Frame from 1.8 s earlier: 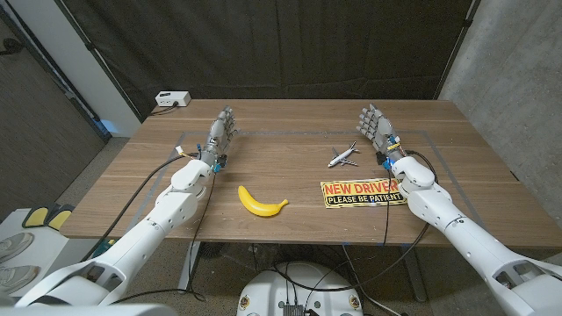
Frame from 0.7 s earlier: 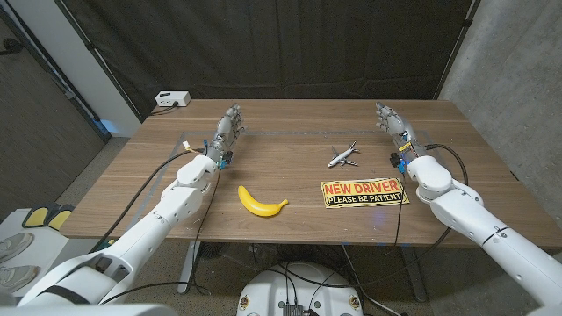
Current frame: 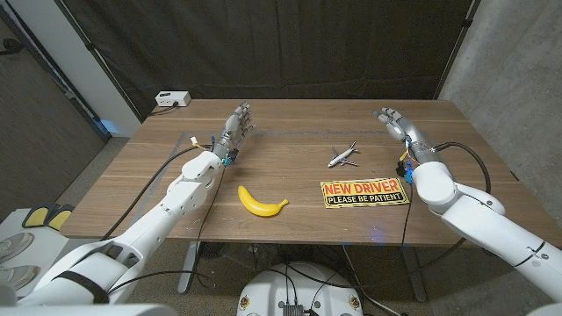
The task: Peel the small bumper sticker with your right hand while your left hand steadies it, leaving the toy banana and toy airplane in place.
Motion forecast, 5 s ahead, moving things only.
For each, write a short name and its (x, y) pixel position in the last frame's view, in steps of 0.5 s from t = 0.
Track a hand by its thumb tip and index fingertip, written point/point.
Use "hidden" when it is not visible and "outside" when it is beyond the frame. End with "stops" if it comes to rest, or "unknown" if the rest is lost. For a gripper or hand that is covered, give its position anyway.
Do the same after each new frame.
left robot hand: (239, 109)/(246, 102) (245, 107)/(252, 100) (249, 105)/(256, 98) (253, 104)/(261, 97) (256, 104)/(264, 96) stops
right robot hand: (374, 112)/(383, 109) (374, 122)/(389, 114) (377, 131)/(397, 121) (378, 143)/(398, 134) (371, 163)/(392, 156) (356, 183)/(380, 176) (374, 173)/(407, 168) (392, 165)/(426, 152) (390, 168)/(423, 155) (390, 170)/(420, 158) (389, 174)/(418, 162)

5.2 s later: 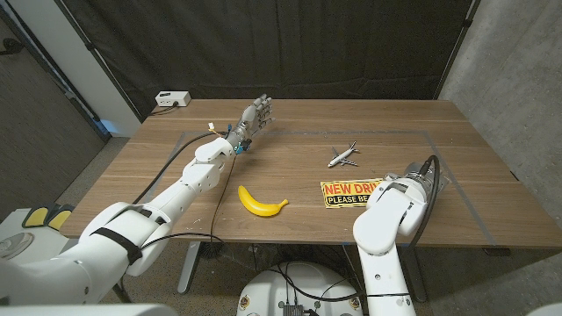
yellow NEW DRIVER bumper sticker: (364, 193) (364, 193) (364, 193) (364, 193) (364, 193) (363, 194) (359, 194) (358, 194) (358, 194) (355, 193) (352, 189)
right robot hand: (388, 176)/(416, 163) (390, 180)/(416, 169) (391, 185)/(416, 176) (393, 190)/(415, 182) (394, 191)/(417, 184) (393, 191)/(412, 181) (389, 189)/(411, 176) (387, 188)/(411, 175) (386, 189)/(407, 176) (384, 190)/(402, 175) (380, 186)/(397, 173)

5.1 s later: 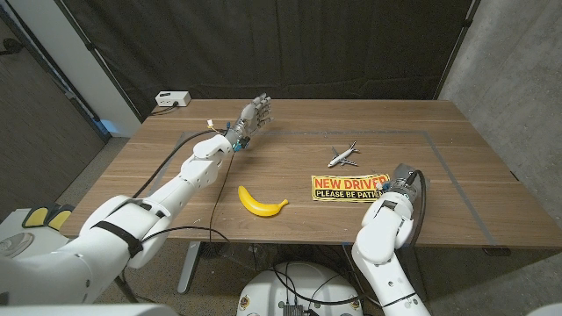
yellow NEW DRIVER bumper sticker: (351, 188) (349, 168) (346, 148) (341, 134) (335, 130) (330, 127) (327, 126) (324, 125) (322, 126) (321, 121) (321, 116)
left robot hand: (257, 101)/(265, 94) (267, 98)/(275, 92) (276, 94)/(284, 90) (286, 89)/(296, 86) (297, 81)/(310, 80) (311, 80)/(323, 76) (326, 83)/(335, 79) (330, 89)/(339, 84) (328, 90)/(340, 85) (332, 88)/(340, 82) (332, 86)/(339, 79)
right robot hand: (378, 185)/(396, 172) (378, 160)/(391, 150) (378, 135)/(387, 129) (374, 115)/(379, 111) (364, 105)/(369, 100) (356, 102)/(362, 96) (352, 100)/(358, 93) (349, 98)/(354, 91) (345, 98)/(350, 88) (342, 97)/(348, 88) (339, 99)/(346, 85)

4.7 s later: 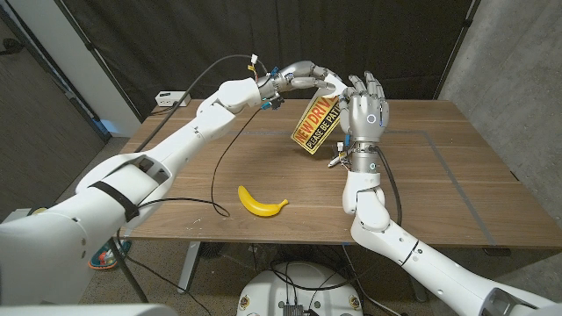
yellow NEW DRIVER bumper sticker: (321, 117) (321, 116) (320, 117) (319, 118) (321, 116) (323, 114) (328, 112) (335, 109) (344, 107) (350, 106) (351, 107)
left robot hand: (334, 87)/(339, 80) (331, 85)/(339, 79) (330, 86)/(338, 81) (328, 88)/(337, 83) (330, 83)/(336, 77) (329, 79)/(331, 72) (326, 76)/(327, 68) stops
right robot hand: (342, 97)/(347, 89) (338, 100)/(345, 83) (335, 97)/(342, 85) (331, 94)/(339, 87) (333, 98)/(340, 88) (335, 100)/(342, 90) (339, 104)/(347, 91) (347, 109)/(355, 95) (356, 115)/(365, 103) (364, 120)/(374, 110) (366, 120)/(376, 109)

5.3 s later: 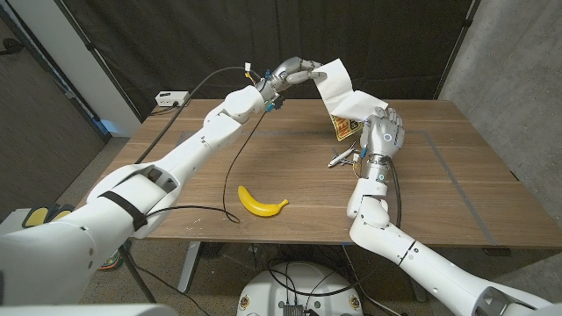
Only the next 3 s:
yellow NEW DRIVER bumper sticker: (351, 107) (357, 148) (359, 151) stops
left robot hand: (325, 75)/(324, 66) (332, 71)/(331, 58) (325, 77)/(323, 65) (318, 84)/(314, 71) (303, 92)/(298, 80) (277, 89)/(270, 78) (247, 79)/(239, 69)
right robot hand: (367, 119)/(377, 109) (361, 124)/(379, 95) (355, 118)/(373, 90) (348, 113)/(366, 86) (338, 110)/(355, 83) (336, 99)/(352, 75) (344, 82)/(358, 65)

